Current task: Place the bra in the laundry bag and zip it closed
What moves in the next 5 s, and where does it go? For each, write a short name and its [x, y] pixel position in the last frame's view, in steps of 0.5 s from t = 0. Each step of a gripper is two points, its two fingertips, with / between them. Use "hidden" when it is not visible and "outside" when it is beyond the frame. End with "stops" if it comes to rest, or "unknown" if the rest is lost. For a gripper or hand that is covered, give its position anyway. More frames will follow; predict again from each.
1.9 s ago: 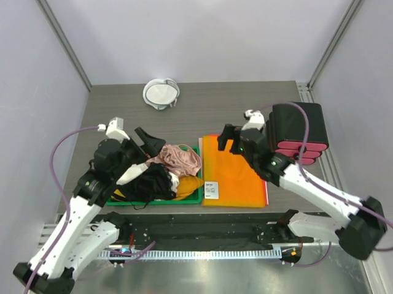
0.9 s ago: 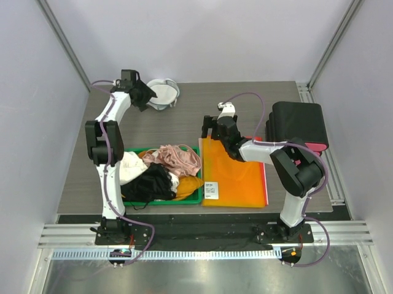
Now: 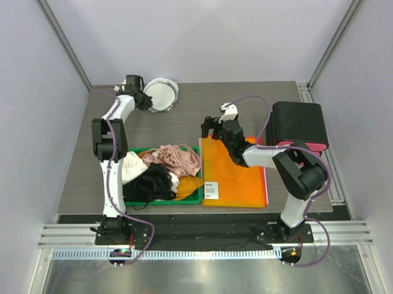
white mesh laundry bag: [161, 95] [158, 109] [166, 128] [170, 129] [177, 130] [178, 131] [176, 128] [180, 126] [183, 124] [183, 119] [182, 115]
robot's left gripper: [151, 106]/[152, 105] [162, 97]/[163, 97] [182, 111]/[199, 114] [160, 102]/[177, 100] [156, 124]/[169, 122] [159, 124]/[165, 122] [160, 113]/[160, 113] [172, 111]/[172, 111] [177, 114]/[177, 114] [177, 101]/[177, 101] [178, 99]/[178, 99]
robot's right gripper: [202, 125]/[221, 123] [202, 124]/[221, 122] [218, 118]/[237, 122] [218, 120]/[237, 124] [218, 117]/[237, 119] [203, 120]/[221, 118] [193, 122]/[208, 119] [187, 125]/[197, 125] [195, 116]/[207, 115] [197, 117]/[214, 115] [197, 124]/[209, 123]

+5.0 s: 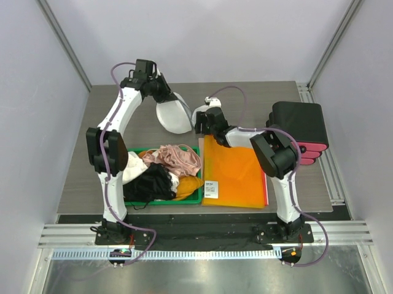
white mesh laundry bag: [182, 115] [181, 117] [177, 119] [177, 119] [178, 119] [179, 119] [180, 120] [175, 120] stops
robot's left gripper: [177, 99]/[177, 98] [166, 103]/[170, 102] [164, 102]/[179, 100] [160, 106]/[171, 105] [164, 109]/[168, 108] [167, 112]/[167, 112] [177, 110]/[177, 110] [158, 100]/[159, 100] [146, 113]/[161, 109] [142, 155]/[153, 149] [148, 173]/[161, 167]
robot's right gripper: [197, 126]/[209, 125] [197, 121]/[209, 121] [192, 123]/[204, 122] [194, 122]/[206, 121] [194, 122]/[207, 121] [193, 119]/[205, 119] [192, 119]/[203, 120] [192, 122]/[203, 122] [193, 121]/[205, 120] [179, 143]/[194, 138] [190, 159]/[204, 155]

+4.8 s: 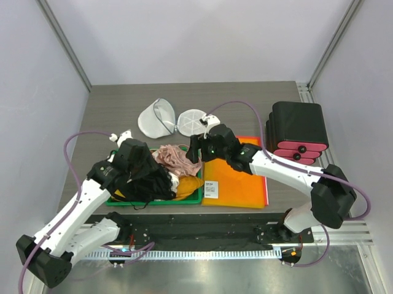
black bra: [146, 186] [146, 186] [146, 186] [147, 184] [152, 175] [156, 156] [157, 145] [166, 137] [193, 123] [208, 154] [225, 174]
robot's left gripper: [144, 170]/[157, 164] [147, 172]/[160, 165] [156, 168]/[158, 167] [156, 165]/[156, 165] [154, 154]/[154, 154] [154, 140]/[155, 140] [155, 128]/[155, 128] [158, 127]/[158, 127] [136, 133]/[157, 136] [163, 145]/[180, 153] [186, 155]/[189, 177]
robot's right gripper: [187, 155]/[202, 151] [192, 162]/[207, 158] [194, 161]/[208, 156] [195, 162]/[210, 156] [175, 178]/[185, 163] [169, 173]/[178, 157] [160, 155]/[171, 139] [163, 142]/[164, 140] [194, 127]/[195, 127] [211, 158]/[211, 157] [228, 183]/[228, 182]

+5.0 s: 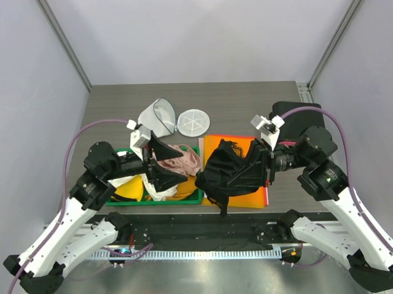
black bra: [225, 173] [228, 181] [230, 180] [215, 159] [200, 143] [194, 143] [189, 142] [197, 129] [202, 124] [204, 118] [202, 118]
robot's left gripper: [184, 155]/[189, 176] [210, 174]/[206, 198] [218, 183]/[218, 194] [201, 157]/[202, 157] [189, 140]/[190, 140] [183, 131]/[183, 131] [177, 127]/[178, 127] [187, 113]/[187, 113] [197, 113]/[198, 113] [196, 107]/[196, 107] [193, 107]/[193, 107]
robot's right gripper: [227, 182]/[227, 181] [233, 190]/[233, 189] [235, 191]/[234, 190] [220, 166]/[220, 165] [200, 149]/[201, 149] [191, 153]/[195, 153] [201, 150]/[215, 146] [211, 143]/[221, 140] [212, 133]/[216, 132] [211, 134]/[222, 134] [216, 126]/[229, 124]

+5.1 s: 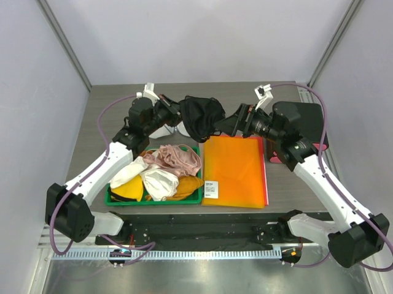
black bra: [201, 118] [203, 119] [204, 121] [206, 121] [211, 122] [213, 133] [213, 140] [213, 140] [209, 134] [201, 120] [200, 109]
robot's left gripper: [193, 108]/[193, 107] [196, 109]/[196, 109] [198, 112]/[199, 111] [197, 116]/[199, 111] [173, 130]/[186, 124] [195, 139]/[210, 144] [178, 142]/[193, 147] [190, 142]/[204, 144] [202, 136]/[202, 136] [189, 119]/[190, 119] [191, 107]/[191, 107]
robot's right gripper: [215, 124]/[228, 123] [212, 125]/[221, 123] [211, 124]/[216, 123] [212, 122]/[213, 122] [219, 123]/[220, 123] [221, 134]/[222, 134] [222, 139]/[223, 139] [222, 139]/[222, 139] [220, 138]/[222, 138] [210, 132]/[214, 130] [198, 113]/[201, 112]

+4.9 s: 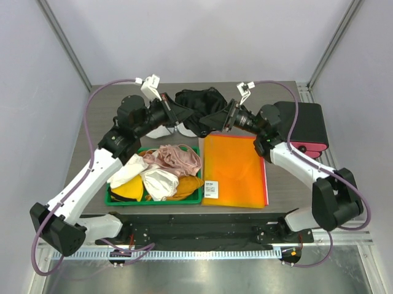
white mesh laundry bag: [173, 119] [173, 119] [173, 119] [173, 119] [175, 119] [181, 120] [185, 118] [188, 117] [185, 118] [181, 119] [181, 119]
black bra: [201, 110] [193, 105] [191, 108] [191, 111] [190, 109] [188, 110] [186, 113] [185, 109] [179, 110] [173, 112] [170, 111]
robot's left gripper: [192, 110]/[192, 110] [182, 101]/[184, 100] [156, 106]/[172, 102] [146, 110]/[157, 108] [156, 111]/[157, 110] [165, 109]/[165, 109] [174, 106]/[174, 106] [180, 107]/[181, 106] [157, 110]/[166, 104] [144, 114]/[147, 112] [149, 125]/[151, 123]
robot's right gripper: [200, 119]/[204, 117] [191, 103]/[191, 103] [194, 113]/[194, 113] [194, 117]/[195, 117] [194, 114]/[195, 114] [192, 116]/[193, 116] [187, 119]/[188, 119] [181, 113]/[182, 113] [179, 114]/[180, 114] [175, 118]/[175, 118] [172, 118]/[172, 118]

